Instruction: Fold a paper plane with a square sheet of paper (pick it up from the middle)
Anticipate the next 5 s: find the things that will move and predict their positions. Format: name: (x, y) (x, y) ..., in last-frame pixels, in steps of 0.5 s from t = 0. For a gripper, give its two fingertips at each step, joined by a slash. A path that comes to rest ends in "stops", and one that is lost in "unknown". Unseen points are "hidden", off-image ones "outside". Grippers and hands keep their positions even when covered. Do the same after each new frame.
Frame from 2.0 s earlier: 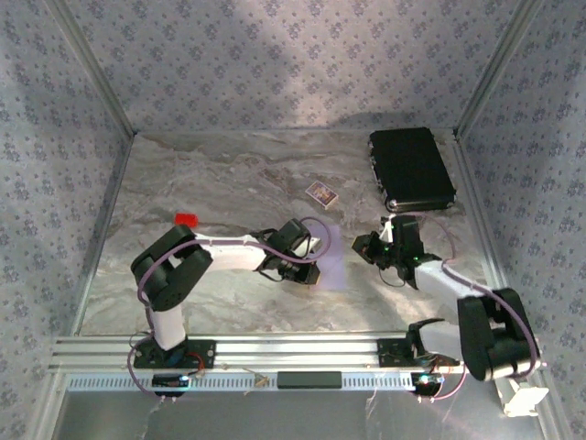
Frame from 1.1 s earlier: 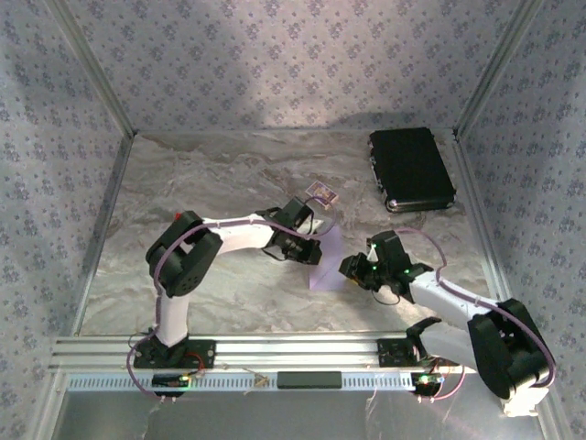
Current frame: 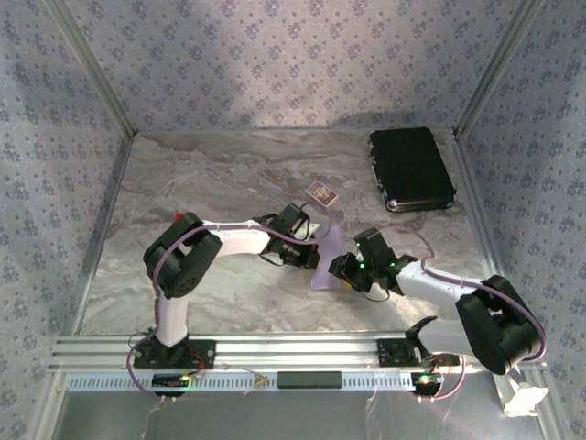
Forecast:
lilac folded paper: (330, 258) (330, 254) (330, 254) (330, 255) (328, 256) (329, 256) (336, 253) (347, 249) (347, 253) (344, 259) (335, 262)
robot's left gripper: (317, 266)/(317, 266) (317, 266)/(317, 266) (317, 266)/(317, 266) (317, 266)/(317, 266) (315, 267)/(318, 267) (303, 252)/(311, 254) (278, 236)/(294, 239) (257, 223)/(285, 226) (228, 227)/(259, 223) (220, 233)/(252, 228) (212, 229)/(244, 223)
robot's right gripper: (331, 271)/(341, 278) (324, 257)/(335, 265) (330, 253)/(337, 260) (332, 251)/(337, 256) (336, 254)/(337, 255) (340, 249)/(340, 250) (342, 246)/(342, 246) (353, 243)/(353, 243) (363, 239)/(363, 239) (350, 243)/(350, 243) (330, 250)/(330, 250)

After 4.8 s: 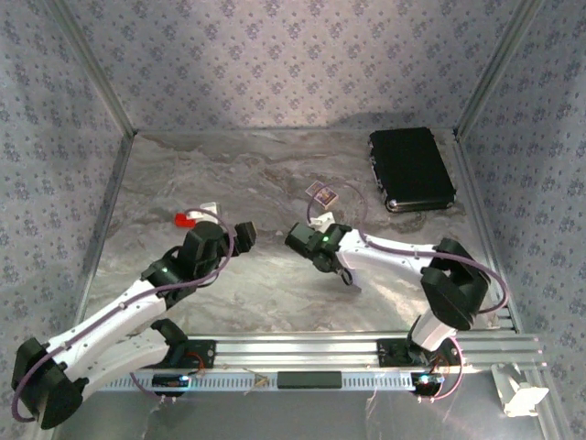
lilac folded paper: (342, 262) (324, 261) (320, 262) (319, 262) stops
robot's left gripper: (216, 230)/(248, 225) (209, 231)/(241, 224) (211, 235)/(243, 230) (224, 238)/(254, 234) (229, 238)/(259, 235) (235, 238)/(265, 235) (239, 238)/(268, 236) (241, 241)/(270, 238) (268, 249)/(289, 243) (286, 253)/(300, 248) (293, 249)/(306, 244)
robot's right gripper: (342, 248)/(342, 248) (317, 253)/(318, 253) (298, 259)/(307, 257) (325, 250)/(334, 253) (325, 251)/(333, 254) (322, 255)/(329, 258) stops

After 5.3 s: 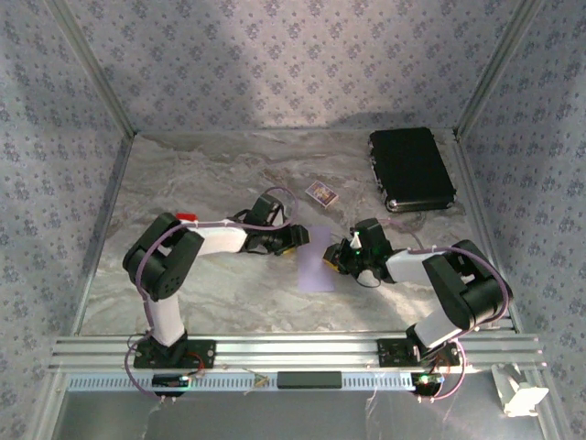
robot's left gripper: (296, 247)/(308, 242) (299, 246)/(310, 240) (299, 247)/(308, 242) (298, 246)/(305, 243) (300, 246)/(302, 245) (299, 245)/(299, 245) (295, 244)/(295, 244) stops
robot's right gripper: (323, 258)/(326, 261) (323, 258)/(326, 261) (323, 258)/(326, 261) (323, 258)/(326, 261) (323, 257)/(326, 261) (325, 246)/(337, 253) (316, 261)/(331, 254) (304, 280)/(317, 268) (296, 293)/(308, 276) (297, 294)/(307, 276) (300, 285)/(306, 276)

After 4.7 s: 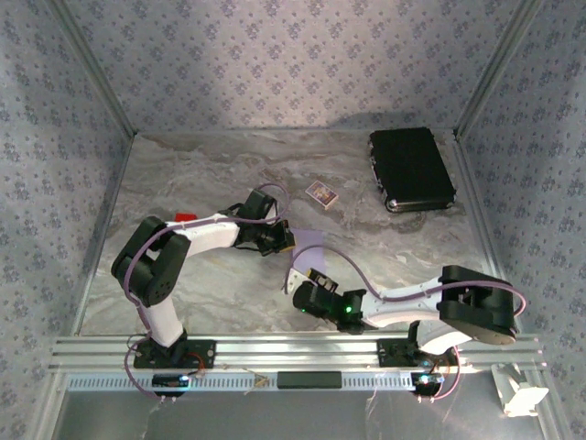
robot's left gripper: (294, 246)/(294, 246) (294, 246)/(294, 246) (289, 246)/(296, 242) (269, 230)/(285, 222) (279, 232)/(289, 228) (299, 238)/(303, 237) (297, 248)/(300, 247) stops
robot's right gripper: (299, 288)/(308, 274) (300, 285)/(305, 277) (303, 281)/(304, 281) (301, 272)/(301, 272) (296, 275)/(296, 275) (294, 284)/(294, 284) (294, 284)/(294, 284) (301, 278)/(302, 278) (308, 278)/(308, 278) stops

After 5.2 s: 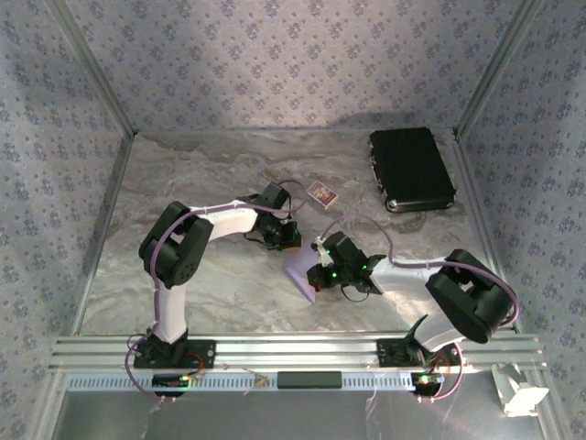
robot's left gripper: (296, 248)/(298, 247) (295, 248)/(298, 247) (295, 248)/(298, 247) (295, 247)/(298, 247) (288, 233)/(296, 231) (293, 250)/(294, 250) (300, 256)/(300, 256) (302, 264)/(302, 264) (297, 269)/(297, 269) stops
robot's right gripper: (309, 277)/(309, 277) (311, 276)/(311, 276) (311, 277)/(311, 277) (310, 276)/(311, 276) (310, 272)/(310, 272) (311, 268)/(311, 268) (311, 268)/(311, 268) (311, 268)/(311, 268) (311, 268)/(311, 268) (312, 262)/(322, 260) (302, 275)/(303, 275)

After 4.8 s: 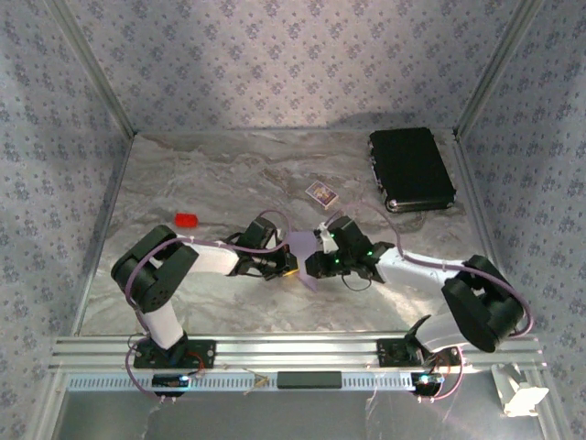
robot's left gripper: (297, 268)/(297, 268) (297, 268)/(297, 268) (297, 268)/(297, 268) (297, 268)/(297, 268) (297, 268)/(297, 268) (297, 268)/(297, 268) (297, 268)/(297, 268) (297, 259)/(297, 259) (298, 265)/(298, 265) (291, 261)/(291, 261) (285, 253)/(287, 252)
robot's right gripper: (306, 268)/(308, 268) (298, 276)/(299, 276) (300, 281)/(301, 281) (304, 285)/(305, 285) (313, 293)/(315, 293) (302, 275)/(304, 275) (306, 280)/(307, 280) stops

